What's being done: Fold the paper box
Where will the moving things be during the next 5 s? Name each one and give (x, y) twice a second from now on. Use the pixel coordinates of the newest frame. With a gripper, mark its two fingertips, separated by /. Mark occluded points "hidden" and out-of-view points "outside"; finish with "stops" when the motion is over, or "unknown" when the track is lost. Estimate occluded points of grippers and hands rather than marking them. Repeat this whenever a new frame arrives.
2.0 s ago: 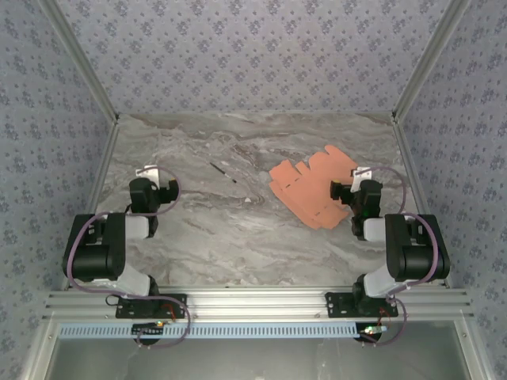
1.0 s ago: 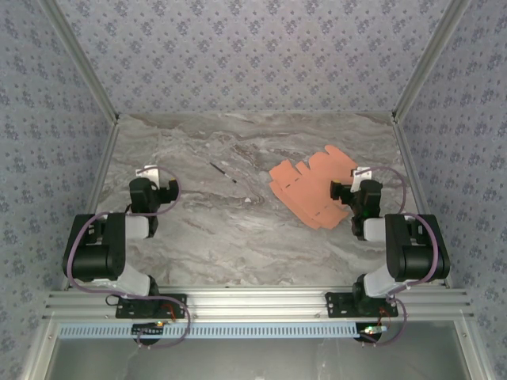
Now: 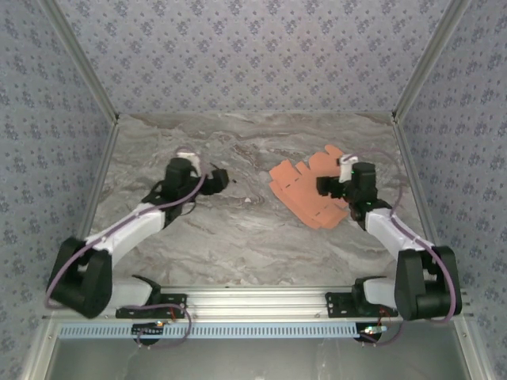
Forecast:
orange paper box blank: (318, 187) (318, 187) (318, 187) (306, 182) (272, 171) (266, 185) (266, 189) (265, 172) (264, 155) (259, 154) (258, 154)
robot's left gripper: (203, 176)/(224, 173) (260, 186)/(273, 187) (272, 188)/(278, 188) (273, 179)/(273, 179) (243, 161)/(243, 161) (235, 165)/(235, 165) (237, 167)/(237, 167) (221, 153)/(233, 170) (202, 148)/(218, 160) (205, 135)/(218, 144) (221, 137)/(223, 139)
robot's right gripper: (321, 178)/(345, 175) (305, 186)/(327, 179) (305, 185)/(327, 179) (306, 175)/(329, 167) (282, 162)/(301, 139) (266, 186)/(276, 155) (266, 175)/(268, 169) (289, 162)/(289, 162) (307, 142)/(307, 141) stops

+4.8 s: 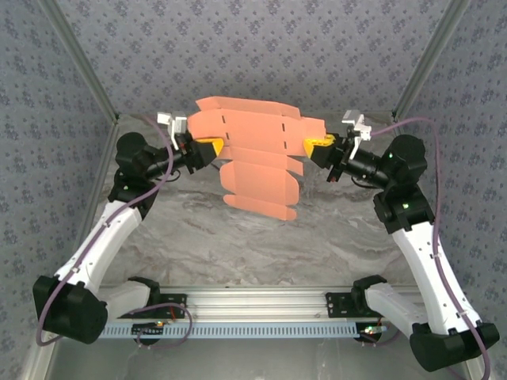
orange paper box blank: (257, 154) (259, 155) (259, 173) (261, 195) (262, 197) (261, 193) (260, 191) (259, 192) (260, 191) (260, 189) (261, 196)
robot's left gripper: (217, 135)/(222, 141) (222, 142)/(222, 142) (231, 164)/(231, 164) (237, 180)/(237, 180) (238, 182)/(238, 182) (238, 175)/(240, 184) (241, 175)/(241, 175) (244, 170)/(244, 170) (247, 167)/(247, 167) (247, 165)/(247, 165) (245, 172)/(245, 173)
robot's right gripper: (305, 141)/(305, 141) (308, 142)/(310, 139) (309, 160)/(333, 135) (287, 177)/(298, 149) (288, 170)/(290, 162) (293, 170)/(293, 170) (296, 167)/(296, 167) (292, 161)/(293, 161) (290, 158)/(290, 158) (293, 157)/(293, 157) (292, 165)/(292, 165)

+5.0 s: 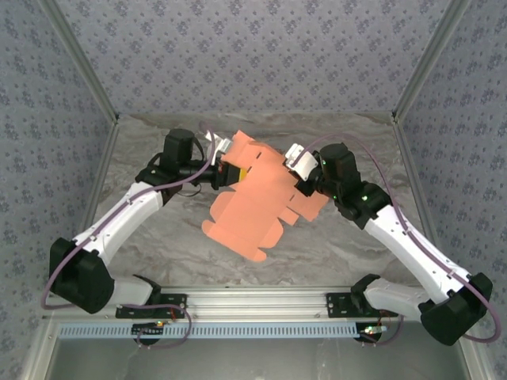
orange paper box blank: (261, 196) (263, 201) (269, 199) (275, 196) (278, 197) (281, 197) (281, 199) (279, 201) (278, 202) (273, 196) (280, 200)
robot's left gripper: (245, 172)/(245, 172) (238, 175)/(242, 177) (206, 181)/(222, 184) (248, 201)/(260, 209) (271, 193)/(278, 200) (279, 200)/(284, 204) (281, 201)/(287, 204) (283, 202)/(287, 204) (282, 200)/(285, 201) (282, 198)/(288, 201) (273, 195)/(279, 197)
robot's right gripper: (292, 165)/(292, 164) (292, 175)/(292, 175) (297, 184)/(297, 184) (302, 178)/(302, 178) (304, 178)/(305, 178) (306, 178)/(306, 178) (307, 180)/(307, 180) (305, 182)/(305, 182) (294, 187)/(294, 187) (297, 178)/(298, 178) (303, 179)/(303, 179)

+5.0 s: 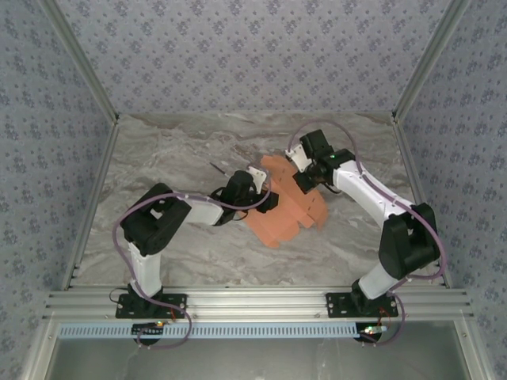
robot's left gripper: (273, 195)/(279, 197) (262, 210)/(267, 212) (254, 213)/(259, 214) (240, 193)/(247, 195) (223, 189)/(232, 190) (222, 190)/(232, 191) (220, 191)/(230, 192) (223, 179)/(235, 181) (248, 162)/(256, 163) (262, 167)/(270, 167) (265, 169)/(273, 169)
robot's right gripper: (303, 179)/(303, 179) (298, 180)/(298, 180) (297, 181)/(297, 181) (294, 177)/(294, 177) (290, 180)/(291, 180) (287, 185)/(288, 185) (291, 184)/(291, 184) stops

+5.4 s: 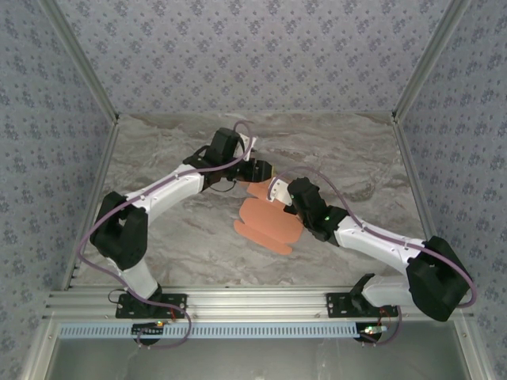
orange paper box blank: (280, 209) (280, 209) (280, 208) (278, 207) (275, 207) (276, 207) (277, 207) (280, 205) (277, 204) (274, 203) (272, 203)
robot's left gripper: (263, 172)/(272, 173) (267, 175)/(275, 175) (270, 175)/(276, 174) (258, 176)/(266, 175) (240, 186)/(249, 188) (247, 191)/(257, 196) (247, 186)/(258, 190) (250, 185)/(261, 191) (248, 182)/(259, 190) (249, 180)/(261, 188) (246, 178)/(259, 186)

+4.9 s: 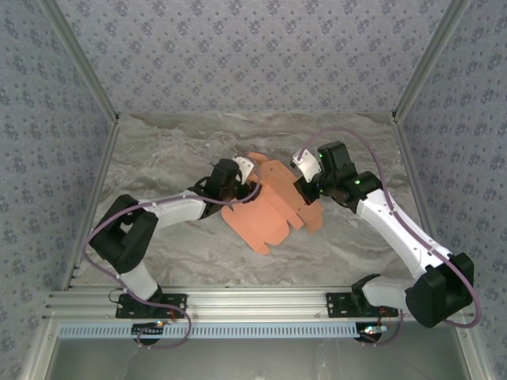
orange paper box blank: (272, 203) (273, 204) (274, 204) (273, 204) (273, 204) (273, 204) (273, 204) (275, 205) (276, 207) (279, 210) (280, 217)
robot's left gripper: (243, 176)/(258, 184) (253, 186)/(262, 193) (260, 193)/(266, 200) (258, 191)/(265, 200) (251, 179)/(262, 189) (249, 178)/(260, 185) (261, 187)/(268, 192) (264, 188)/(272, 194) (263, 190)/(271, 197) (240, 181)/(250, 189) (217, 179)/(231, 183)

